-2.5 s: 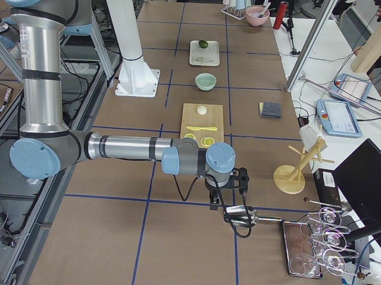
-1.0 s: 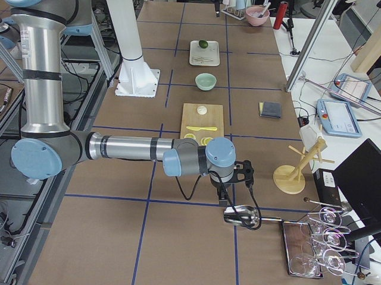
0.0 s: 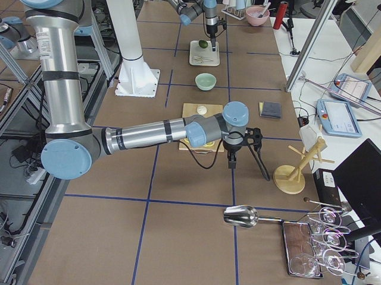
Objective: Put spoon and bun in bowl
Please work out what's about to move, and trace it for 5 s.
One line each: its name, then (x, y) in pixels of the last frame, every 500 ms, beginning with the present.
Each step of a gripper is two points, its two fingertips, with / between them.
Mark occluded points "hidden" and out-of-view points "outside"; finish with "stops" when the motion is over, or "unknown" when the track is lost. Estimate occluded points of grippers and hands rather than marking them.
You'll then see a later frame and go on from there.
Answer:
white spoon: (205, 59) (205, 59) (205, 59) (205, 59) (205, 59) (205, 59) (205, 59) (209, 59) (214, 58) (217, 59) (217, 66)
robot's left gripper: (212, 46)/(213, 51) (209, 52)/(210, 58) (209, 54)/(209, 60) (207, 56)/(207, 61) (207, 57)/(207, 61) (206, 59)/(206, 60) (206, 59)/(206, 60) (208, 53)/(208, 54) (214, 54)/(214, 55) (217, 59)/(218, 60) (217, 68)/(218, 68)
robot's right gripper: (231, 147)/(231, 166) (229, 121)/(229, 137) (225, 112)/(224, 128) (224, 109)/(223, 124) (224, 108)/(223, 123) (224, 108)/(223, 123) (223, 107)/(223, 122) (222, 103)/(221, 118) (214, 96)/(214, 109) (205, 101)/(205, 112) (202, 104)/(202, 114)

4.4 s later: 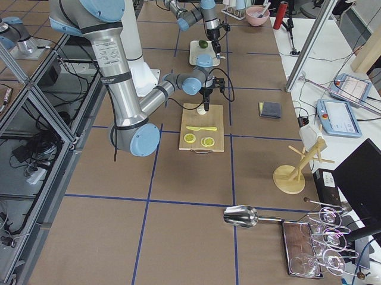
white round bun: (202, 110) (202, 110) (202, 110) (203, 110) (203, 109) (205, 104) (206, 99) (206, 88) (205, 75) (205, 74) (205, 82)
white spoon: (217, 58) (217, 65) (216, 68) (214, 71) (213, 73) (213, 76) (213, 78) stops
robot's left gripper: (217, 58)/(218, 59) (217, 66)/(217, 66) (217, 71)/(218, 71) (217, 72)/(218, 72) (214, 74)/(215, 75) (212, 75)/(214, 76) (215, 67)/(219, 70) (220, 52)/(222, 58) (229, 33)/(227, 41) (237, 16)/(234, 25) (240, 1)/(237, 10)
robot's right gripper: (206, 99)/(207, 110) (202, 104)/(203, 114) (201, 105)/(202, 115) (202, 110)/(202, 112) (203, 108)/(203, 110) (205, 105)/(205, 107) (205, 100)/(205, 101) (206, 85)/(206, 86) (205, 74)/(205, 75) (204, 72)/(205, 75) (205, 66)/(205, 75)

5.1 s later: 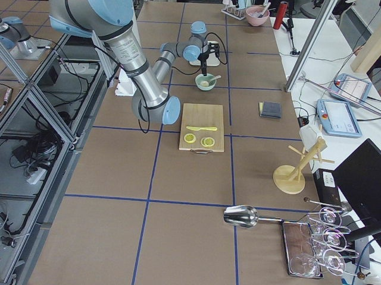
robot's left gripper: outside/(236, 8) outside outside outside outside outside stops
robot's right gripper: (205, 66)/(205, 75) (208, 66)/(208, 76) (214, 68)/(216, 78) (227, 92)/(232, 103) (226, 131)/(234, 147) (219, 156)/(224, 175) (220, 178)/(224, 199) (216, 185)/(218, 207) (208, 183)/(209, 205) (210, 180)/(210, 202) (210, 179)/(211, 201)

